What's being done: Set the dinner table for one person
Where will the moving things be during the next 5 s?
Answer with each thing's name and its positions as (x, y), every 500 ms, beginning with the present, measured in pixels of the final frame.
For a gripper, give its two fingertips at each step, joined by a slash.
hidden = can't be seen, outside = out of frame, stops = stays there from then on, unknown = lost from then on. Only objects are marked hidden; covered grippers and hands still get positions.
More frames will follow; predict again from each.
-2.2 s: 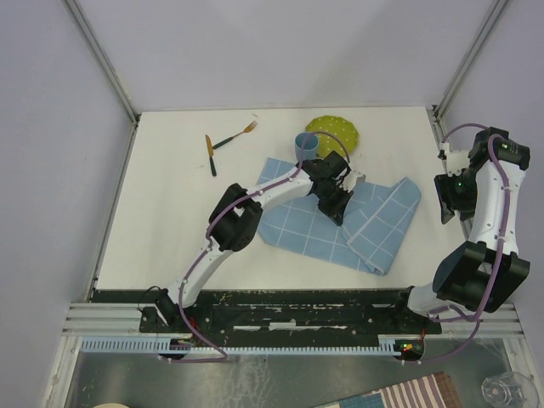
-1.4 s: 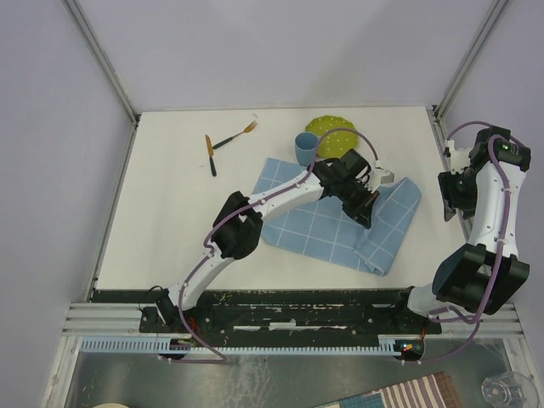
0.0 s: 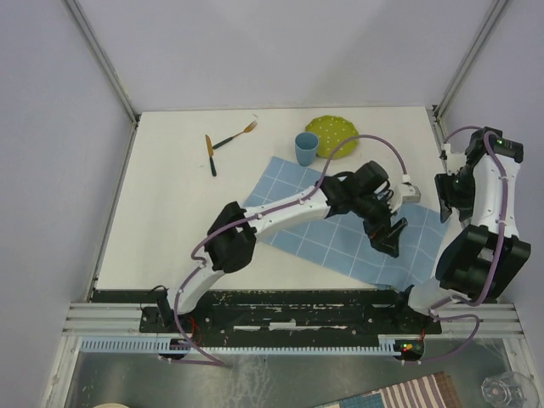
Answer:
blue checked cloth: (347, 224) (347, 224) (347, 224) (347, 224) (347, 224) (346, 223) (345, 221) (352, 210) (354, 207) stops
robot's left gripper: (390, 233)/(396, 253) (308, 177)/(324, 193) (271, 181)/(290, 195) (255, 179)/(274, 192) (252, 178)/(272, 191) (251, 178)/(271, 191) (251, 179)/(271, 191) (251, 178)/(271, 191) (244, 190)/(264, 203) (235, 221)/(257, 231) (249, 215)/(269, 222)
robot's right gripper: (442, 221)/(459, 220) (433, 219)/(451, 219) (432, 219)/(451, 219) (435, 220)/(454, 221) (430, 220)/(448, 223) (436, 224)/(442, 224) (437, 218)/(437, 218) (439, 164)/(439, 164) (422, 172)/(436, 175) (432, 167)/(447, 169) (443, 182)/(458, 184)

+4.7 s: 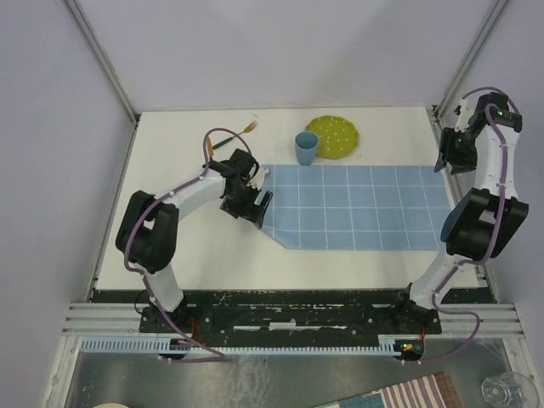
blue cup: (307, 148) (307, 148) (307, 148) (305, 146) (292, 133) (275, 117) (272, 112) (273, 115) (273, 119) (275, 123) (278, 127)
robot's left gripper: (239, 217)/(260, 226) (254, 212)/(275, 218) (266, 216)/(282, 219) (267, 215)/(267, 215) (268, 187)/(268, 187) (259, 217)/(259, 217) (261, 201)/(264, 202) (264, 196)/(266, 197) (245, 229)/(251, 231) (252, 228)/(263, 231) (257, 231)/(267, 234)
robot's right gripper: (436, 170)/(451, 173) (445, 181)/(461, 184) (447, 186)/(463, 188) (447, 191)/(463, 193) (445, 193)/(460, 196) (444, 193)/(459, 196) (443, 193)/(458, 196) (439, 198)/(454, 201) stops

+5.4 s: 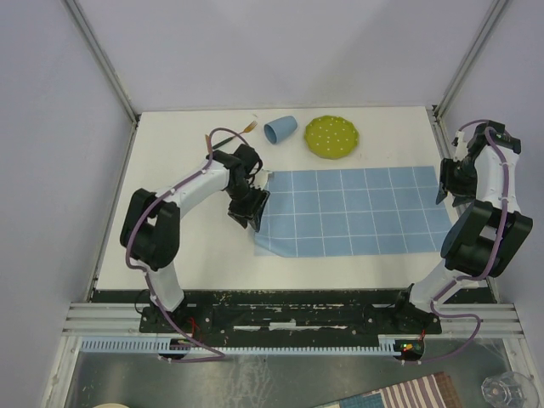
blue checked cloth: (354, 212) (354, 212) (354, 212) (354, 212) (353, 212) (352, 213) (351, 213) (350, 213) (349, 214) (344, 214) (339, 213)
robot's left gripper: (248, 227)/(259, 231) (251, 236)/(261, 238) (256, 229)/(266, 232) (264, 227)/(265, 227) (262, 231)/(262, 231) (243, 239)/(256, 243) (254, 204)/(261, 206) (276, 196)/(282, 198) (279, 199)/(284, 202) (256, 205)/(261, 207) (247, 204)/(252, 205)
robot's right gripper: (438, 202)/(453, 205) (438, 199)/(453, 202) (437, 204)/(452, 207) (437, 204)/(452, 207) (438, 204)/(452, 206) (438, 203)/(452, 206) (433, 202)/(444, 204) (424, 203)/(424, 203) (416, 212)/(416, 212) (397, 213)/(397, 213) (395, 204)/(397, 204)

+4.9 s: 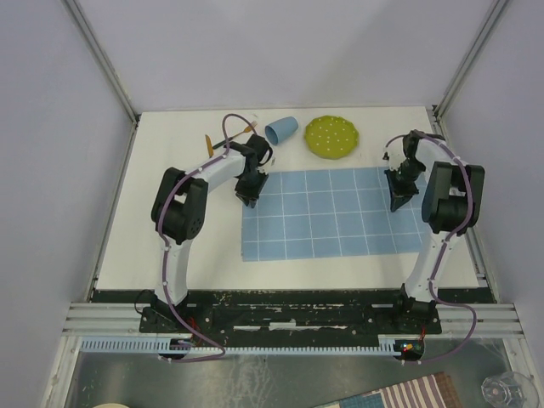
blue checked cloth: (338, 213) (339, 213) (340, 213) (340, 213) (339, 213) (334, 213) (324, 212) (319, 212) (314, 212) (307, 212) (301, 212)
robot's left gripper: (248, 204)/(252, 206) (253, 180)/(261, 183) (258, 172)/(267, 176) (248, 181)/(256, 184) (247, 179)/(255, 183) (246, 175)/(254, 178) (247, 174)/(254, 177) (249, 174)/(257, 177) (252, 174)/(259, 177) stops
robot's right gripper: (392, 210)/(392, 210) (411, 192)/(421, 193) (422, 204)/(433, 205) (428, 212)/(438, 213) (426, 213)/(435, 215) (414, 216)/(422, 217) (409, 216)/(409, 216) (409, 193)/(409, 193) (391, 196)/(391, 196) (365, 191)/(365, 191) (334, 199)/(334, 199)

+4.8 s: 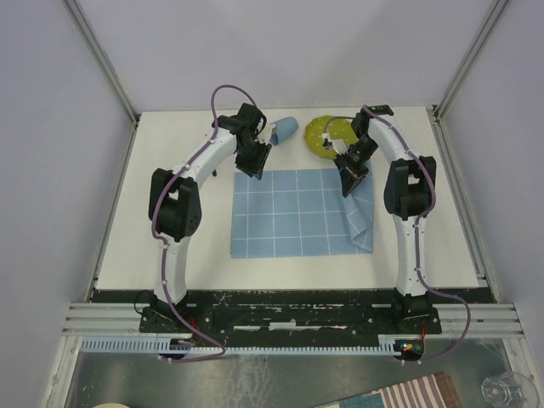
blue checked cloth: (302, 212) (300, 212) (300, 212) (300, 212) (300, 212) (300, 212) (300, 212) (300, 212) (310, 205) (327, 193) (355, 184)
robot's right gripper: (344, 196)/(344, 196) (330, 205)/(330, 205) (322, 211)/(327, 208) (323, 206)/(330, 203) (362, 189)/(371, 188) (353, 199)/(362, 200) (360, 196)/(369, 198) (356, 199)/(364, 202) (356, 201)/(356, 201) (368, 184)/(368, 184) (398, 166)/(398, 166)

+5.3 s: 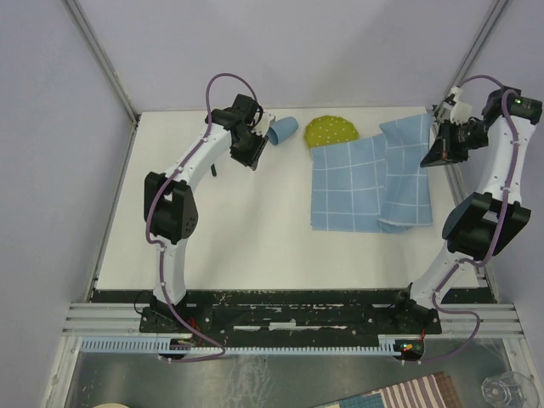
blue checked cloth: (375, 178) (441, 166) (397, 159) (374, 179) (360, 185) (350, 184) (344, 182) (336, 179) (328, 174) stops
robot's left gripper: (248, 165)/(255, 169) (248, 165)/(254, 169) (247, 165)/(254, 169) (245, 122)/(258, 129) (282, 134)/(298, 153) (302, 143)/(321, 160) (302, 143)/(323, 156) (303, 148)/(324, 159) (296, 162)/(313, 170) (313, 162)/(335, 173) (309, 162)/(333, 173)
robot's right gripper: (422, 164)/(422, 164) (475, 133)/(475, 133) (420, 103)/(420, 103) (364, 123)/(364, 123) (345, 131)/(345, 131) (318, 134)/(318, 134) (315, 137)/(315, 137) (313, 131)/(313, 131) (312, 128)/(312, 128) (317, 124)/(317, 124) (316, 122)/(316, 122)

